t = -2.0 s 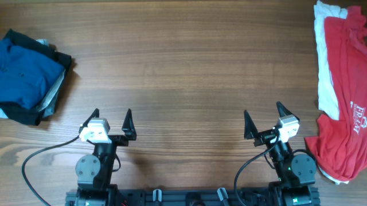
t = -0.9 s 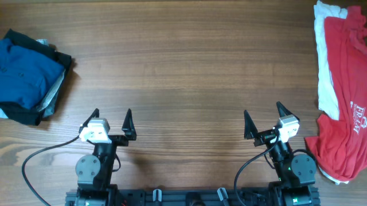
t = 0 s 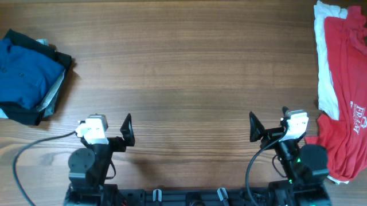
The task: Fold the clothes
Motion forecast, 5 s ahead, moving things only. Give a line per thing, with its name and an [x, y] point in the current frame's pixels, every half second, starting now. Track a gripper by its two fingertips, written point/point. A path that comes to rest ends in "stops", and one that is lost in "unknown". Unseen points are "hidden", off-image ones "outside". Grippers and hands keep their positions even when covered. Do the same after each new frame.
red printed T-shirt: [348, 97] [348, 97] [348, 97] [348, 97] [348, 97] [348, 94] [328, 69] [286, 74] [265, 79] [259, 79] [229, 77]
white garment: [338, 94] [338, 94] [338, 94] [338, 94] [338, 94] [338, 94] [338, 95] [335, 97] [331, 100] [329, 100] [317, 103]
robot's left gripper: [98, 115]/[128, 115] [100, 118]/[129, 111] [100, 118]/[129, 111] [100, 117]/[129, 110] [100, 117]/[129, 110] [100, 116]/[129, 109] [100, 115]/[129, 108] [100, 115]/[129, 108] [105, 104]/[133, 98] [157, 106]/[179, 101] [178, 100]/[179, 100]
robot's right gripper: [252, 113]/[282, 108] [253, 111]/[282, 116] [300, 127]/[321, 147] [309, 140]/[325, 160] [310, 145]/[314, 153] [319, 139]/[319, 139] [267, 81]/[267, 81] [169, 84]/[169, 83] [235, 61]/[268, 59] [287, 85]/[321, 95] [286, 89]/[320, 98]

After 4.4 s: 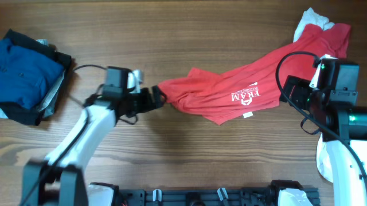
red printed T-shirt: [265, 79] [235, 77] [205, 76] [186, 75] [186, 75] [187, 78] stops
white garment: [331, 100] [319, 102] [307, 105] [300, 105] [302, 103] [318, 101] [328, 101] [329, 101] [338, 102] [348, 104] [351, 106]
robot's left gripper: [146, 106]/[168, 99] [185, 103]/[185, 103] [89, 61]/[110, 48] [150, 107]/[173, 100] [174, 92]/[196, 90] [160, 101]/[181, 95] [157, 102]/[179, 95] stops
robot's right gripper: [287, 85]/[321, 94] [286, 89]/[320, 98] [283, 91]/[316, 100] [275, 94]/[303, 100] [267, 94]/[275, 95] [312, 87]/[319, 94] [323, 67]/[332, 76] [297, 91]/[297, 92] [342, 92]/[344, 96] [327, 62]/[329, 63] [309, 68]/[311, 69]

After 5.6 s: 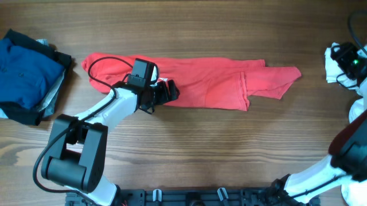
red printed T-shirt: [188, 81] [173, 82] [170, 82] [170, 82] [170, 82] [168, 84] [162, 89] [162, 90] [162, 90] [158, 92] [149, 95]
robot's left gripper: [156, 102]/[178, 94] [111, 89]/[131, 76] [149, 122]/[171, 109] [151, 111]/[164, 102] [156, 111]/[165, 104] [157, 112]/[157, 112] [98, 123]/[98, 122] [99, 122]/[99, 122] [98, 122]/[98, 122] [90, 124]/[90, 124] [61, 127]/[61, 127]
robot's right gripper: [333, 48]/[343, 60] [282, 68]/[296, 78] [278, 73]/[294, 82] [278, 73]/[295, 82] [278, 73]/[295, 82] [278, 76]/[294, 85] [260, 99]/[276, 108] [260, 100]/[270, 106] [260, 99]/[267, 103] [262, 101]/[262, 102] [272, 84]/[273, 85]

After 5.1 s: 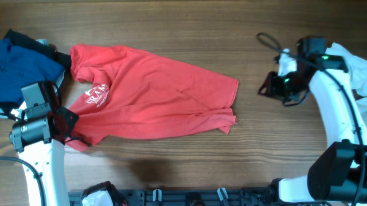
red printed T-shirt: [148, 96] [148, 96] [148, 95] [150, 93] [184, 78] [190, 90] [194, 58] [193, 22] [184, 59] [186, 71] [185, 76]
robot's left gripper: [61, 127]/[61, 127] [63, 127]/[63, 127] [63, 127]/[63, 127] [68, 122]/[68, 122] [55, 74]/[55, 74] [47, 46]/[47, 46] outside [90, 10]/[90, 10] [110, 103]/[110, 103] [96, 122]/[96, 122] [95, 131]/[95, 131]
robot's right gripper: [260, 92]/[267, 94] [221, 123]/[235, 127] [224, 118]/[234, 123] [239, 107]/[239, 107] [317, 47]/[317, 47] [347, 28]/[347, 28] outside outside [286, 90]/[287, 90] [300, 121]/[301, 121] [299, 125]/[299, 125]

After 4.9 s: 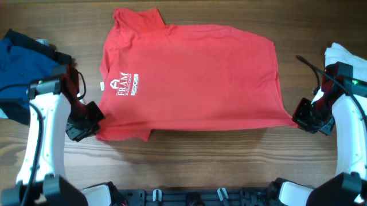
robot's left gripper: [98, 133]/[98, 133] [91, 105]/[91, 105] [102, 84]/[102, 84] [105, 87]/[106, 86] [104, 89]/[108, 86] [113, 114]/[118, 110] [138, 110]/[147, 108] [138, 110]/[146, 109] [140, 107]/[150, 106] [139, 111]/[149, 110] [142, 111]/[151, 111]
robot's right gripper: [300, 126]/[300, 127] [295, 110]/[295, 110] [290, 93]/[290, 93] [278, 89]/[279, 89] [273, 80]/[280, 83] [270, 88]/[279, 92] [267, 108]/[270, 110] stops

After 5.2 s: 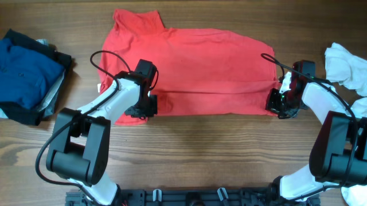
red printed T-shirt: [182, 71] [182, 70] [182, 69] [182, 69] [182, 69] [181, 72] [180, 84] [181, 96] stops
robot's left gripper: [142, 114]/[149, 114] [146, 105]/[146, 105] [150, 72]/[150, 72] [130, 78]/[135, 78] [96, 103]/[102, 99] [103, 112]/[103, 112] [90, 135]/[90, 135] [76, 143]/[87, 134] [88, 55]/[110, 47] [111, 51]/[123, 48] [117, 52]/[117, 52]
robot's right gripper: [267, 109]/[269, 110] [267, 109]/[269, 110] [267, 109]/[269, 110] [266, 109]/[269, 110] [266, 109]/[269, 110] [265, 109]/[269, 110] [277, 120]/[280, 122] [291, 119]/[298, 124] [286, 102]/[295, 108] [285, 103]/[295, 110] [289, 105]/[291, 106]

